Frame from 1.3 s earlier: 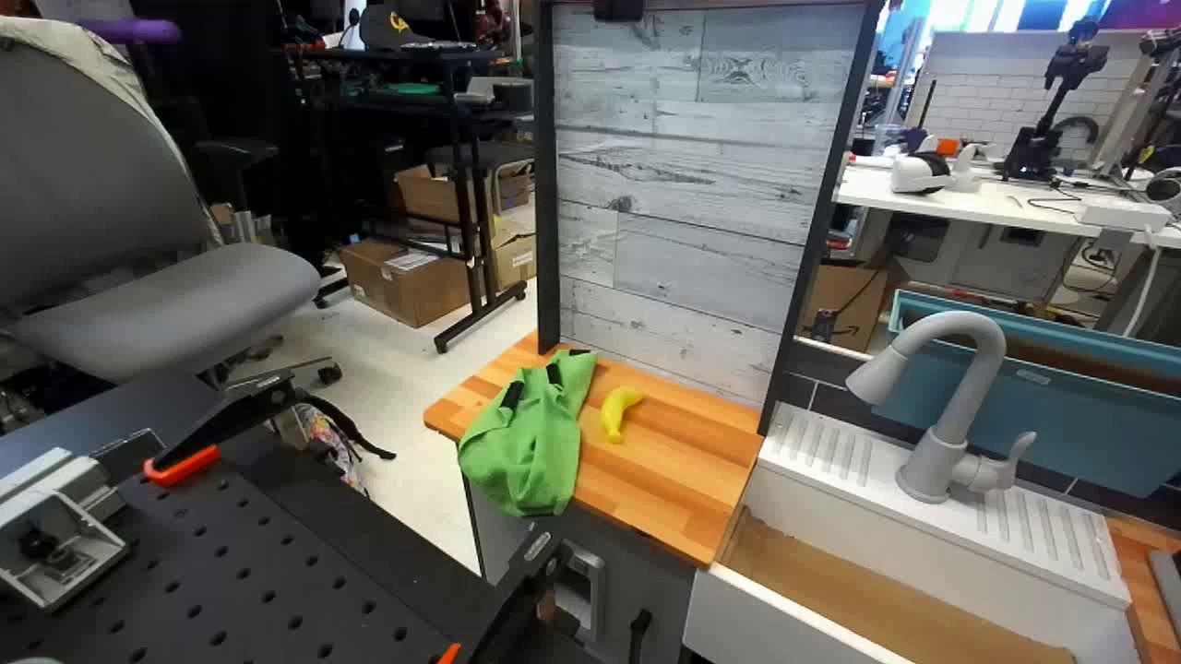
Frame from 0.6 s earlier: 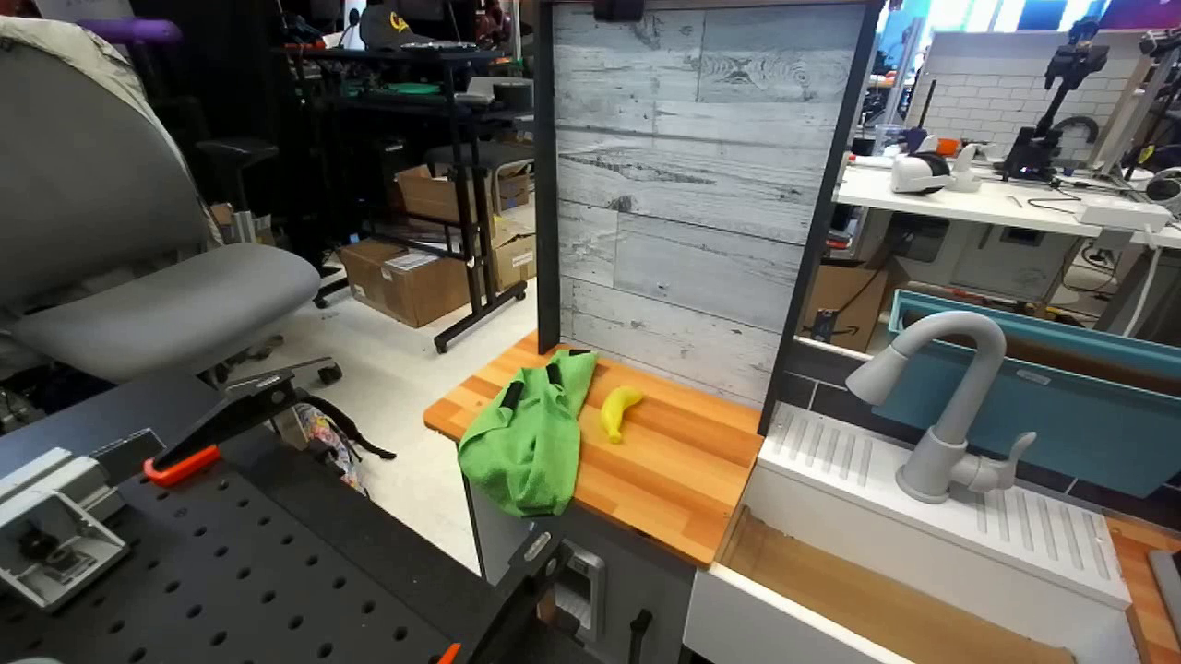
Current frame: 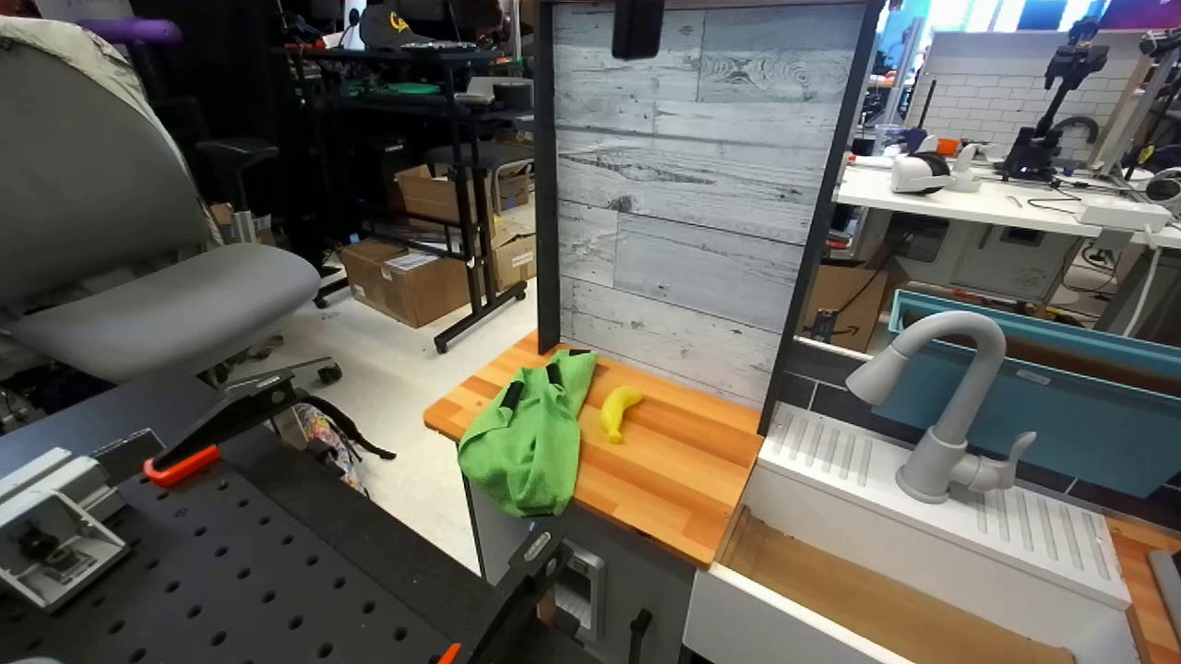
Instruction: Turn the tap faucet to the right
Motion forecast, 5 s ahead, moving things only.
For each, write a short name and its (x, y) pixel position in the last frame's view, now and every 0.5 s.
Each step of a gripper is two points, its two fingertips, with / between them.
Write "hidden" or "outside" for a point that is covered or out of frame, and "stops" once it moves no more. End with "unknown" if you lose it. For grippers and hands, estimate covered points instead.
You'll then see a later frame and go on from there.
gripper: (630, 54)/(486, 25) (721, 138)/(613, 95) (902, 222)/(788, 167) (995, 296)/(884, 232) (968, 299)/(886, 238) (925, 298)/(866, 241) (943, 336)/(891, 276) (936, 372)/(896, 327) (924, 362)/(909, 347) (932, 365)/(914, 351) (956, 375)/(933, 361)

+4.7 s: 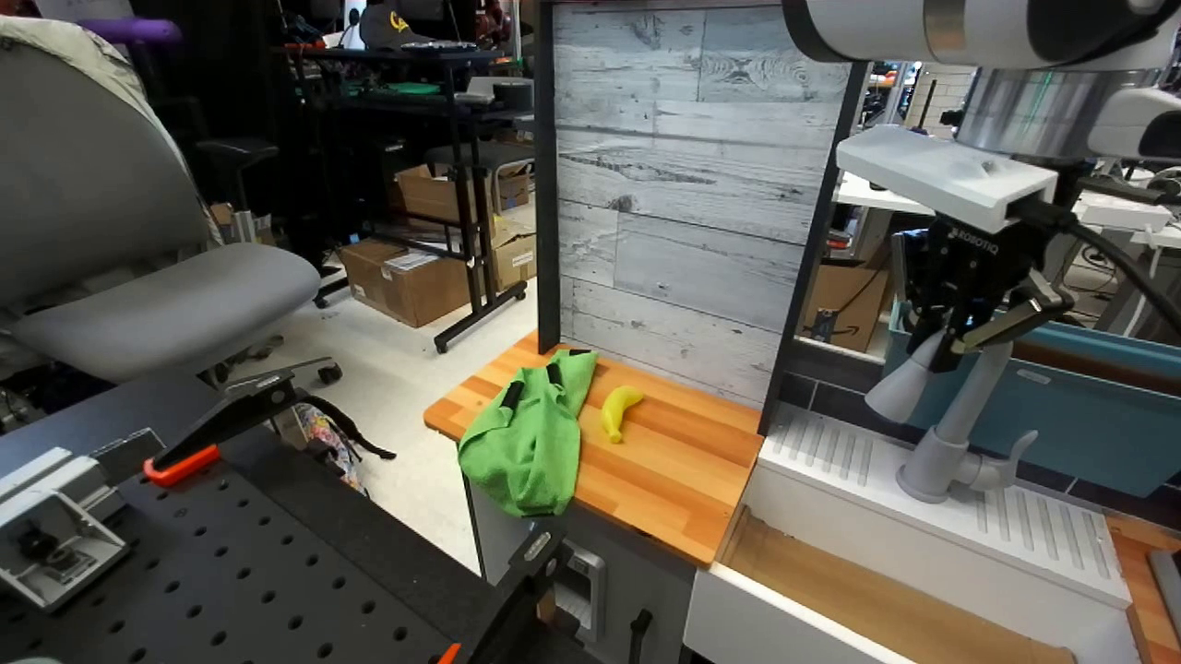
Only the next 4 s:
gripper: (939, 368)/(920, 354) (964, 378)/(939, 363) (974, 382)/(947, 367) (991, 392)/(945, 367) (1064, 425)/(948, 368) (1062, 426)/(943, 366) (1021, 411)/(919, 348) (979, 399)/(890, 337) (997, 394)/(906, 332)

